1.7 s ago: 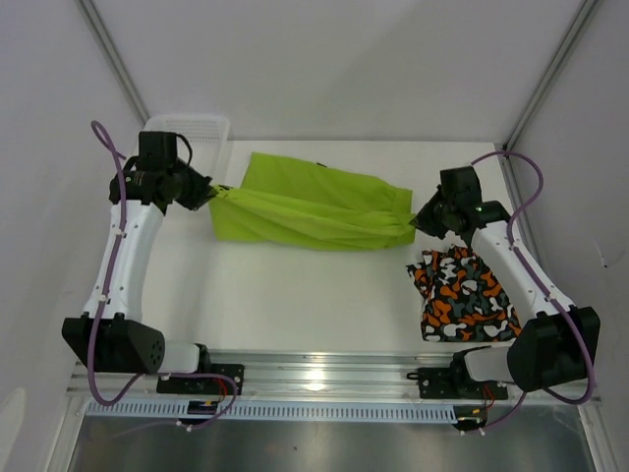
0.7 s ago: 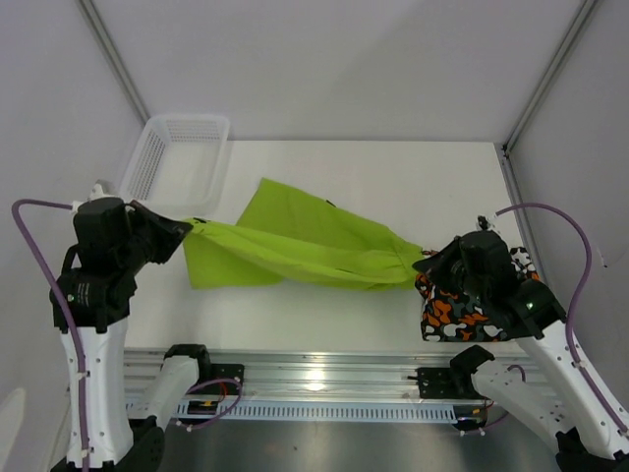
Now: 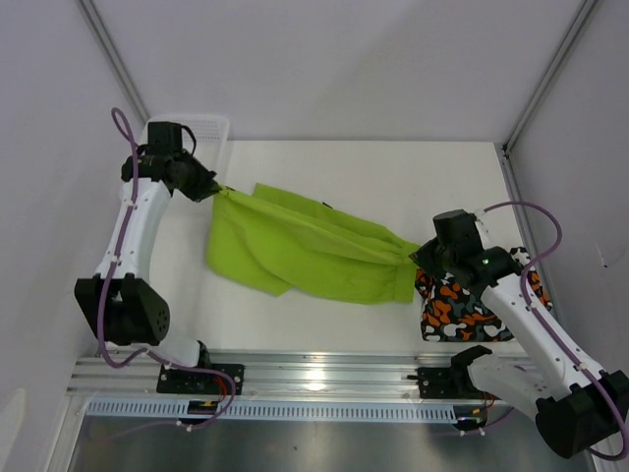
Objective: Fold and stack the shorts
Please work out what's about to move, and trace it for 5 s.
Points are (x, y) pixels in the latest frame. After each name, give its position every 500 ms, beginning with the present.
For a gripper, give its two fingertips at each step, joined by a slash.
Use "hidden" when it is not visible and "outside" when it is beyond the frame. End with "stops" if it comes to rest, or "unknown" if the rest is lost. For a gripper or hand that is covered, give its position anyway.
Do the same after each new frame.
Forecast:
lime green shorts: (305, 247) (311, 242) (318, 237) (319, 236) (319, 236) (306, 238) (287, 239) (283, 236) stops
robot's left gripper: (218, 189)/(218, 189) (238, 179)/(238, 179) (246, 171)/(255, 160) (236, 171)/(258, 148) (269, 203)/(297, 190) (266, 217)/(295, 206) (272, 226)/(302, 219) (305, 248)/(338, 257) (310, 261)/(343, 274) (317, 276)/(348, 290) (323, 282)/(353, 300)
robot's right gripper: (414, 257)/(414, 257) (416, 249)/(416, 249) (416, 236)/(426, 257) (422, 225)/(445, 249) (407, 251)/(428, 264) (353, 281)/(369, 285) (317, 279)/(345, 282) (362, 257)/(382, 265) (369, 256)/(382, 259) (363, 255)/(364, 255) (358, 249)/(358, 249)

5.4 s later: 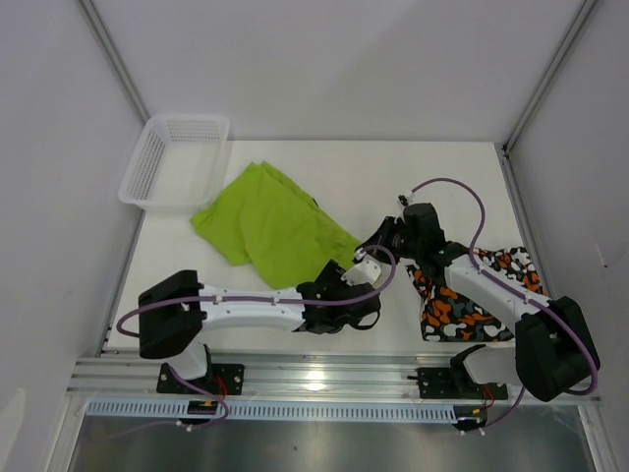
lime green shorts: (281, 234) (281, 234) (278, 232) (280, 238) (279, 245) (273, 250) (258, 258) (254, 263) (259, 270) (268, 294) (275, 285)
robot's left gripper: (326, 284)/(353, 303) (324, 285)/(342, 295) (327, 296)/(330, 298) (320, 300)/(320, 300) (316, 312)/(316, 312) (307, 322)/(307, 322) (301, 331)/(301, 331) (316, 333)/(316, 333) (344, 326)/(345, 326) (375, 322)/(377, 323) (378, 326)/(380, 327)
robot's right gripper: (357, 250)/(357, 250) (357, 251)/(357, 251) (360, 251)/(360, 251) (366, 275)/(366, 275) (364, 293)/(364, 293) (354, 298)/(354, 298) (346, 294)/(346, 294) (344, 284)/(344, 284) (359, 274)/(359, 274) (363, 254)/(377, 261) (386, 250)/(406, 262)

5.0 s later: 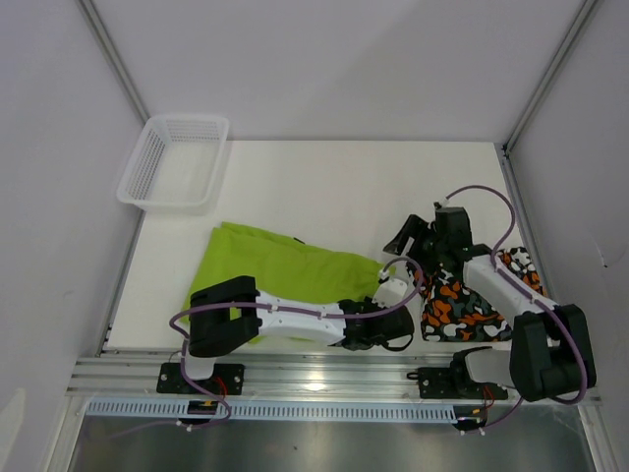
robot's left gripper: (378, 326)/(380, 327) (367, 322)/(393, 334) (368, 309)/(395, 322) (316, 267)/(340, 270) (321, 231)/(339, 237) (339, 244)/(350, 251) (348, 248)/(354, 251) (343, 245)/(355, 253) (344, 248)/(351, 254) (350, 253)/(350, 253) (362, 252)/(362, 252)
robot's right gripper: (385, 249)/(405, 261) (386, 287)/(407, 301) (379, 288)/(397, 302) (373, 290)/(390, 302) (371, 288)/(381, 295) (368, 283)/(378, 288) stops

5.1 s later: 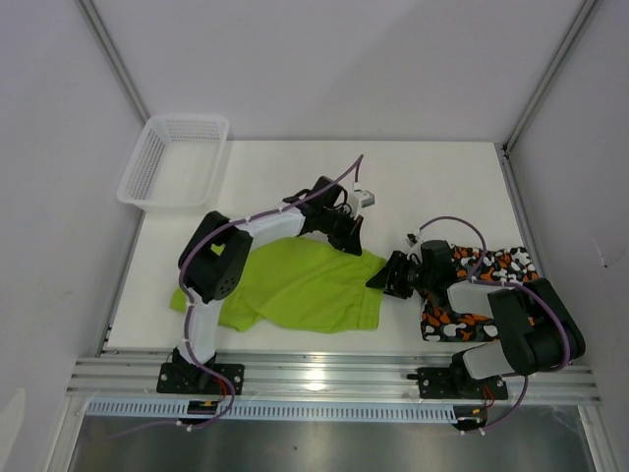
lime green shorts: (275, 277) (273, 276) (295, 268) (299, 261) (304, 262) (301, 262) (300, 262) (300, 262) (302, 260) (307, 259) (310, 259)
robot's left gripper: (361, 254)/(361, 254) (338, 238)/(350, 244) (299, 230)/(315, 231) (300, 247)/(310, 244) (290, 241)/(300, 237) (316, 245)/(330, 245) (350, 269)/(362, 271) (351, 274)/(363, 275) (352, 273)/(363, 274) (352, 275)/(363, 275) (326, 251)/(340, 250)
robot's right gripper: (367, 283)/(375, 287) (373, 284)/(373, 284) (391, 269)/(391, 269) (392, 271)/(392, 271) (396, 269)/(404, 271) (378, 274)/(398, 284) (381, 274)/(403, 285) (377, 279)/(394, 289) (378, 280)/(390, 288) (383, 285)/(385, 286) (392, 282)/(395, 283)

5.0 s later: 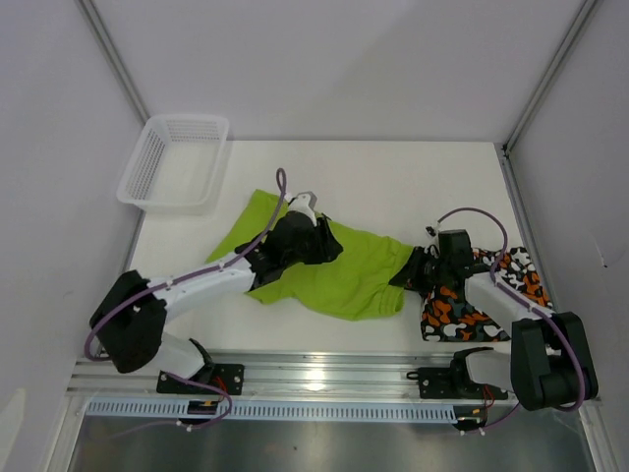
lime green shorts: (310, 259) (310, 260) (312, 261) (312, 261) (315, 261) (328, 252) (334, 241) (325, 241) stops
robot's left gripper: (328, 250)/(342, 249) (308, 292)/(321, 289) (315, 285)/(327, 282) (327, 236)/(339, 233) (324, 240)/(334, 236) (323, 242)/(334, 235) (269, 235)/(281, 224) (230, 261)/(240, 251) (237, 266)/(249, 255) (250, 266)/(250, 266) (272, 277)/(272, 277)
robot's right gripper: (391, 282)/(394, 283) (394, 283)/(397, 285) (396, 285)/(399, 286) (394, 287)/(397, 288) (394, 285)/(397, 286) (413, 238)/(417, 239) (402, 226)/(406, 226) (399, 223)/(403, 223) (400, 224)/(404, 223) (400, 222)/(404, 222) (379, 209)/(383, 208)

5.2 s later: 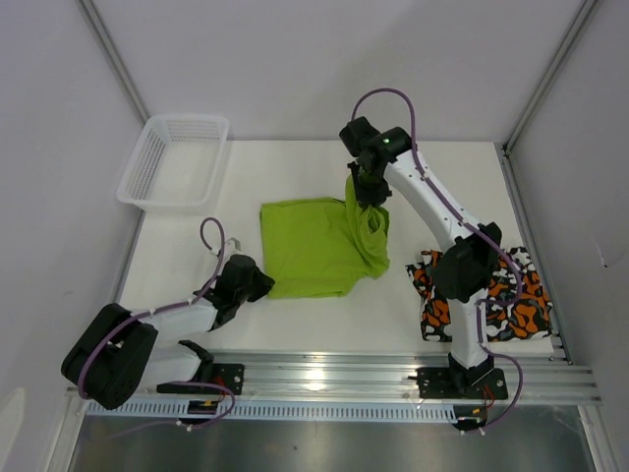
lime green shorts: (324, 245) (314, 250) (311, 250) (307, 254) (303, 256) (294, 256) (299, 260) (332, 272) stops
robot's left gripper: (272, 280)/(272, 280) (270, 286)/(270, 286) (268, 286)/(268, 286) (269, 286)/(269, 286) (268, 286)/(268, 286) (268, 286)/(268, 286) (261, 289)/(261, 289) (252, 297)/(262, 292) (273, 268)/(283, 263) (280, 267)/(290, 262) (278, 264)/(288, 259)
robot's right gripper: (366, 209)/(370, 208) (339, 221)/(343, 221) (335, 220)/(339, 220) (318, 236)/(322, 235) (302, 253)/(305, 253) (281, 251)/(284, 250) (289, 258)/(292, 257) (333, 270)/(337, 269) (332, 266)/(336, 265) (310, 265)/(327, 254) (313, 250)/(335, 243)

